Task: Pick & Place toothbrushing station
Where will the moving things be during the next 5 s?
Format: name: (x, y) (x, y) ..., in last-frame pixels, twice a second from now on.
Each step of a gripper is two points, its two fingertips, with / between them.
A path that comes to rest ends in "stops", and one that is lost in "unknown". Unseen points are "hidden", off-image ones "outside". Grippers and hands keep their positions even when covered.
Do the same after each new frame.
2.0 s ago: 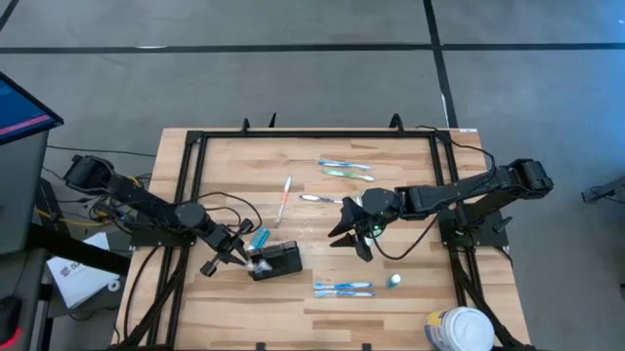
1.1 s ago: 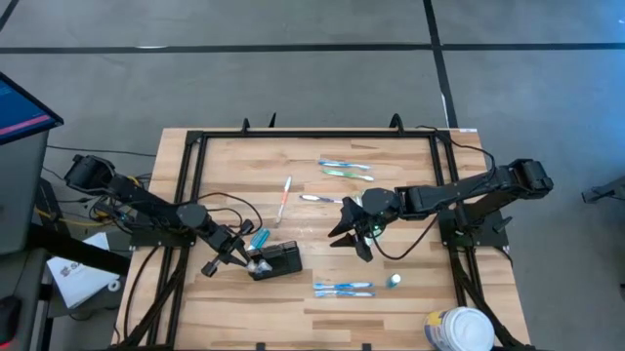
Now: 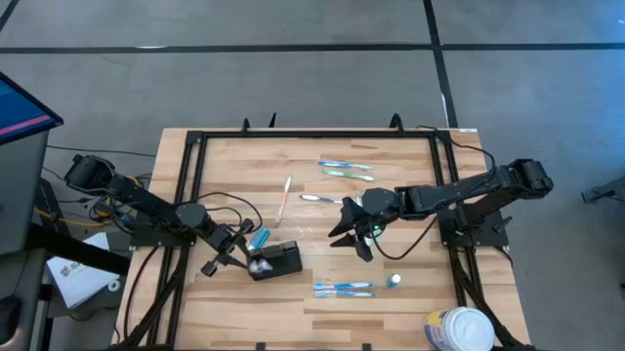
robot's left gripper: (255, 265)/(251, 270) (253, 260)/(246, 269) (263, 227)/(261, 235) (268, 202)/(268, 209) (269, 192)/(270, 197) stops
robot's right gripper: (330, 245)/(328, 237) (330, 245)/(328, 237) (330, 245)/(328, 237) (328, 223)/(328, 216) (341, 200)/(343, 194) (359, 189)/(362, 183) (369, 181)/(373, 175) (373, 179)/(377, 173) (373, 187)/(379, 178) (372, 180)/(377, 171) (367, 182)/(372, 174)

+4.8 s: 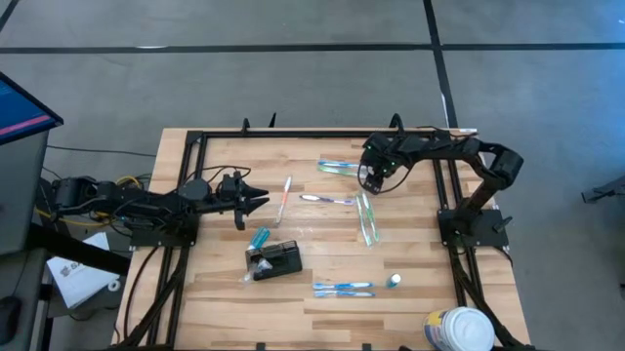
green wrapped toothbrush: (344, 174) (344, 174) (344, 174) (343, 175) (339, 173) (332, 174) (323, 175) (316, 179) (315, 187) (318, 197) (316, 196)
robot's left gripper: (269, 193)/(270, 199) (269, 193)/(270, 199) (269, 193)/(270, 198) (269, 193)/(270, 198) (269, 192)/(270, 198) (269, 191)/(270, 197) (268, 192)/(268, 198) (275, 190)/(274, 196) (296, 182)/(296, 187) (314, 187)/(313, 193) (315, 186)/(313, 194)
robot's right gripper: (368, 182)/(373, 173) (367, 181)/(371, 174) (370, 179)/(370, 179) (370, 182)/(370, 182) (360, 178)/(360, 178) (347, 169)/(347, 169) (337, 164)/(337, 164) (331, 165)/(331, 165) (328, 168)/(328, 168) (331, 177)/(331, 177) (329, 176)/(329, 176)

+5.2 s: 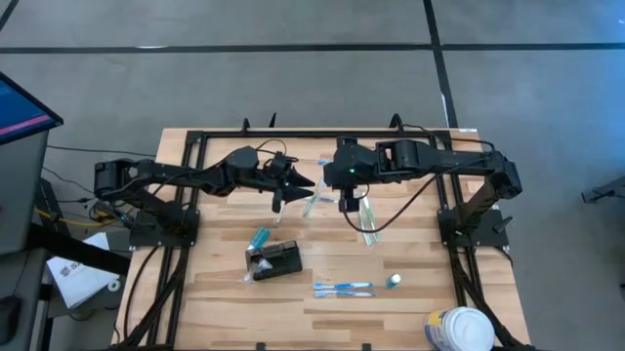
green wrapped toothbrush: (314, 196) (311, 196) (310, 197) (310, 197) (310, 196) (310, 196) (303, 197) (291, 211) (266, 228) (258, 234) (254, 244)
robot's left gripper: (315, 185)/(314, 193) (316, 187)/(314, 196) (316, 186)/(315, 195) (316, 188)/(316, 193) (316, 190)/(316, 191) (316, 191)/(316, 192) (310, 192)/(310, 193) (298, 208)/(298, 208) (274, 224)/(274, 224) (259, 229)/(259, 230) (253, 239)/(253, 240)
robot's right gripper: (327, 176)/(327, 176) (323, 175)/(323, 175) (321, 177)/(321, 177) (320, 178)/(320, 178) (320, 178)/(320, 178) (319, 179)/(319, 176) (321, 182)/(321, 175) (324, 186)/(323, 179) (325, 190)/(325, 184) (335, 187)/(335, 181) (352, 195)/(352, 190)

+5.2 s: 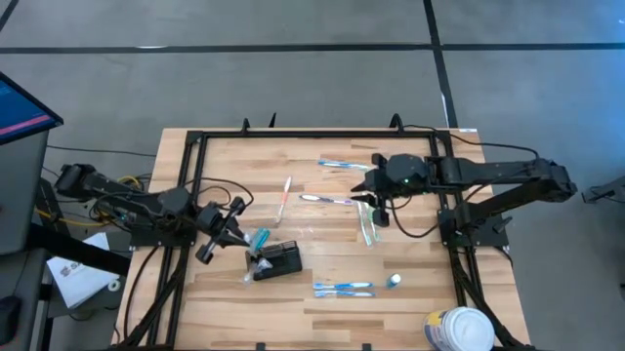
robot's left gripper: (251, 244)/(251, 244) (249, 251)/(249, 252) (246, 252)/(245, 253) (251, 253)/(250, 253) (254, 253)/(253, 255) (257, 253)/(257, 255) (258, 252)/(256, 256) (260, 248)/(258, 251) (261, 245)/(257, 255) (263, 222)/(261, 235) (261, 211)/(261, 224)

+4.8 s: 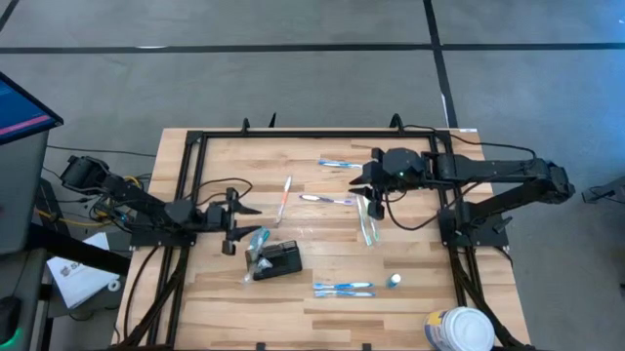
purple wrapped toothbrush: (327, 200) (327, 200) (327, 200) (327, 200) (327, 200) (327, 200) (327, 199) (326, 199) (323, 198) (317, 195) (301, 186)
robot's left gripper: (262, 213)/(261, 226) (260, 199)/(262, 211) (260, 192)/(262, 202) (261, 194)/(262, 204) (261, 194)/(262, 204) (261, 194)/(262, 204) (261, 194)/(262, 204) (261, 194)/(262, 204) (261, 194)/(262, 204) (261, 194)/(262, 204) (259, 189)/(262, 199)
robot's right gripper: (349, 190)/(349, 184) (347, 194)/(347, 189) (353, 196)/(354, 191) (354, 198)/(355, 194) (355, 204)/(356, 195) (354, 206)/(355, 197) (355, 205)/(356, 200) (356, 203)/(356, 202) (352, 200)/(352, 200) (346, 196)/(346, 196) (330, 192)/(330, 192)

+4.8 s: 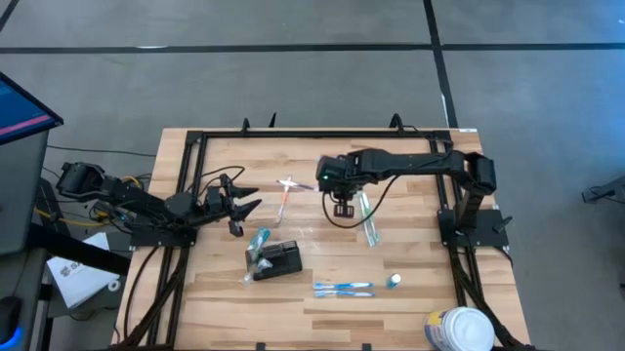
purple wrapped toothbrush: (305, 187) (296, 183) (295, 183) (295, 183) (290, 176) (287, 175) (286, 176) (282, 176) (283, 177) (284, 179) (279, 183)
robot's left gripper: (259, 190)/(262, 200) (263, 184)/(267, 194) (283, 175)/(288, 185) (286, 179)/(290, 188) (286, 179)/(289, 189) (284, 179)/(288, 188) (285, 179)/(289, 188) (287, 180)/(290, 188) (290, 183)/(290, 184) (292, 185)/(292, 185) (285, 178)/(285, 178)
robot's right gripper: (336, 192)/(336, 192) (327, 193)/(327, 193) (319, 198)/(319, 198) (308, 202)/(308, 202) (302, 194)/(302, 194) (299, 194)/(299, 194) (297, 195)/(297, 195) (294, 196)/(294, 196) (294, 196)/(294, 196) (298, 197)/(298, 196) (303, 201)/(303, 194)

